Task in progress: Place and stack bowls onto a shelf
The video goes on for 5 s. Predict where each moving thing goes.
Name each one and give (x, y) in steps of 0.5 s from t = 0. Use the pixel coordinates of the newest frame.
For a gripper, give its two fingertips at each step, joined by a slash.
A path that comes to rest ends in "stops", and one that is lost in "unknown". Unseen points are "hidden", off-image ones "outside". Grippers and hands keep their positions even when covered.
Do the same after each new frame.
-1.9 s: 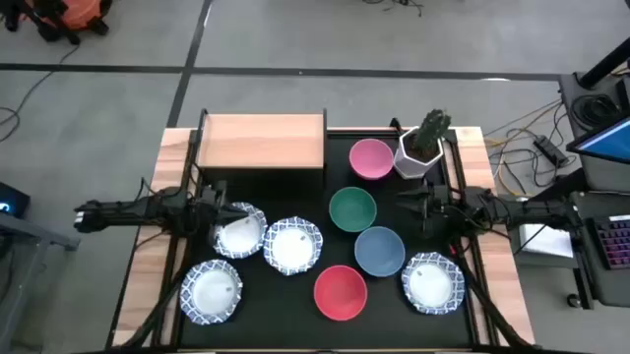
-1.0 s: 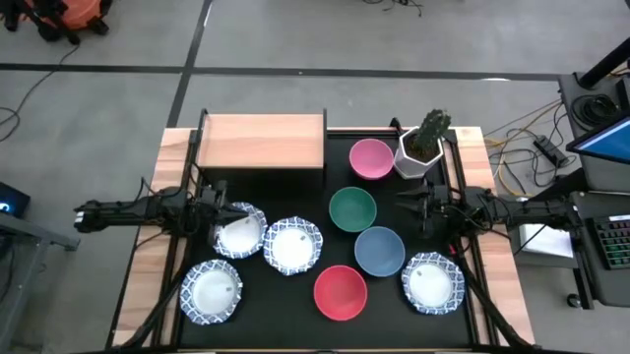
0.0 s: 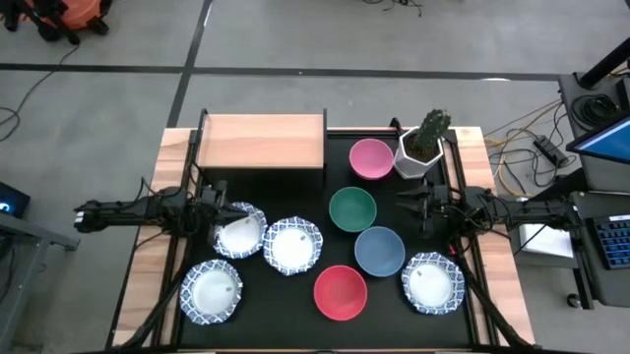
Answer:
left gripper: (248, 212)/(248, 215) (248, 212)/(248, 215) (243, 211)/(242, 214) (240, 216)/(239, 219) (246, 219)/(246, 222) (266, 215)/(265, 218) (284, 204)/(283, 207) (291, 197)/(291, 200) (282, 194)/(282, 197) (273, 192)/(273, 195) (273, 192)/(273, 195)
right gripper: (396, 194)/(396, 205) (396, 194)/(396, 205) (405, 182)/(403, 193) (392, 175)/(389, 184) (376, 168)/(373, 178) (363, 164)/(360, 175) (357, 163)/(359, 174) (353, 165)/(357, 177) (352, 174)/(357, 186) (352, 182)/(357, 195) (352, 186)/(358, 200)

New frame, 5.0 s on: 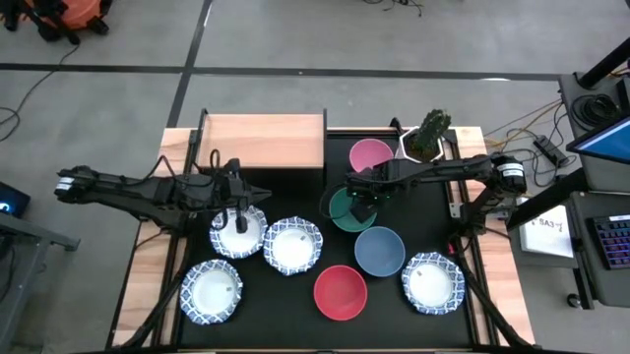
green bowl: (352, 209) (352, 209) (351, 217) (328, 202) (296, 171) (286, 140) (275, 137) (274, 133) (267, 134) (260, 135) (259, 135)
left gripper: (273, 192)/(273, 195) (273, 192)/(273, 195) (273, 192)/(273, 195) (268, 187)/(268, 190) (248, 179)/(248, 182) (235, 176)/(235, 179) stops
right gripper: (352, 186)/(358, 200) (355, 191)/(358, 199) (355, 199)/(357, 203) (339, 180)/(340, 185) (311, 151)/(313, 156) (296, 122)/(298, 127) (288, 120)/(290, 125) (289, 118)/(291, 123) (284, 121)/(286, 126) (280, 124)/(282, 130) (280, 134)/(281, 139)

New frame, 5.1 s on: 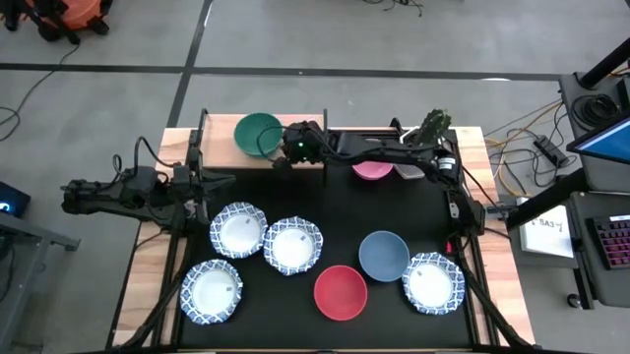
green bowl: (259, 135) (247, 129) (236, 123) stops
left gripper: (235, 176)/(235, 179) (235, 176)/(235, 179) (235, 176)/(235, 179) (235, 176)/(235, 179) (247, 181)/(247, 184) (239, 193)/(239, 206) (223, 200)/(228, 223) (225, 201)/(230, 221) (230, 209)/(232, 215) stops
right gripper: (281, 137)/(282, 142) (267, 133)/(268, 138) (262, 129)/(264, 140) (271, 132)/(272, 145) (296, 169)/(297, 183) (334, 192)/(334, 202) (345, 196)/(345, 200) stops

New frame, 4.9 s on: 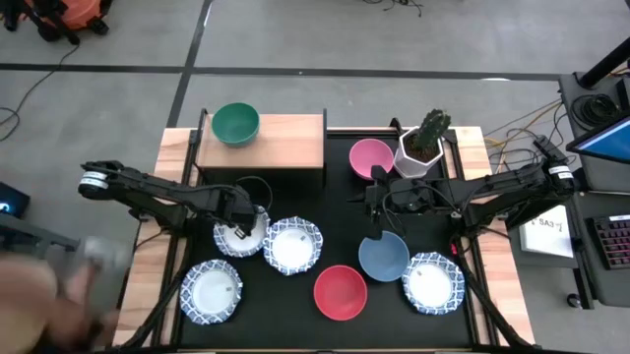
blue-and-white patterned bowl: (242, 229) (242, 229) (243, 231) (258, 215) (272, 199) (283, 178) (288, 151) (290, 135) (290, 128) stops
blue-and-white patterned bowl: (292, 246) (292, 246) (293, 246) (301, 245) (309, 245) stops
left gripper: (230, 211)/(232, 216) (230, 212)/(232, 216) (231, 213)/(233, 216) (244, 194)/(246, 198) (257, 176)/(258, 179) (268, 154)/(269, 158) (276, 128)/(277, 131) (276, 115)/(282, 125) (272, 112)/(285, 132) (282, 147)/(285, 165) (273, 193)/(273, 212)
right gripper: (345, 199)/(345, 202) (345, 199)/(345, 202) (345, 199)/(345, 202) (348, 206)/(348, 209) (351, 213)/(351, 217) stops

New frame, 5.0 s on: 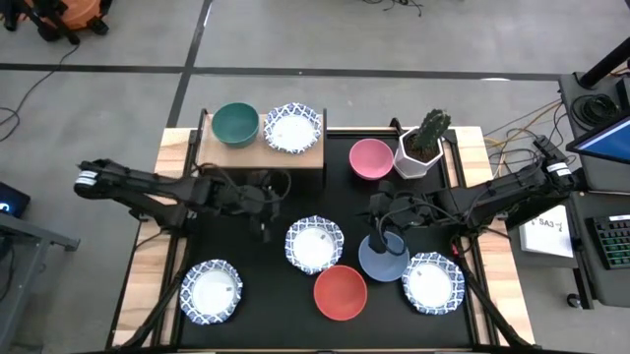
pink bowl: (371, 159) (371, 159) (371, 159) (371, 159) (371, 159) (371, 159) (371, 159) (371, 159) (372, 158) (373, 156) (357, 180)
left gripper: (273, 193)/(273, 212) (278, 189)/(281, 205) (277, 191)/(280, 207) (275, 191)/(278, 207) (275, 191)/(278, 207) (275, 191)/(278, 207) (275, 191)/(278, 207) (275, 191)/(278, 207) (276, 190)/(279, 207) (278, 189)/(281, 206) (292, 201)/(292, 218)
right gripper: (353, 213)/(353, 217) (348, 211)/(349, 216) (360, 190)/(363, 199) (362, 178)/(368, 189) (362, 174)/(368, 186) (362, 172)/(368, 185) (364, 171)/(369, 183) (367, 170)/(371, 179) (369, 170)/(372, 176) (371, 169)/(373, 174) (360, 192)/(362, 197)

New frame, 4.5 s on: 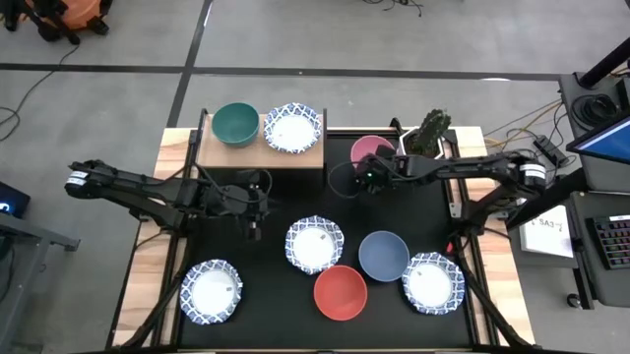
pink bowl: (373, 156) (357, 180) (341, 203) (327, 222) (321, 216) (307, 200) (284, 172) (258, 140) (237, 114) stops
left gripper: (278, 189)/(281, 206) (292, 201)/(292, 218) (307, 214)/(304, 231) (318, 227)/(313, 241) (308, 216)/(306, 222) (293, 190)/(292, 195) (273, 166)/(273, 171) (252, 144)/(253, 148) (234, 125)/(237, 130) (235, 123)/(240, 130) (235, 121)/(243, 131)
right gripper: (371, 169)/(373, 174) (360, 192)/(362, 197) (349, 214)/(351, 219) (340, 232)/(342, 237) (333, 231)/(338, 239) (351, 208)/(358, 224) (364, 200)/(370, 219) (363, 211)/(367, 229) (361, 220)/(365, 238) stops

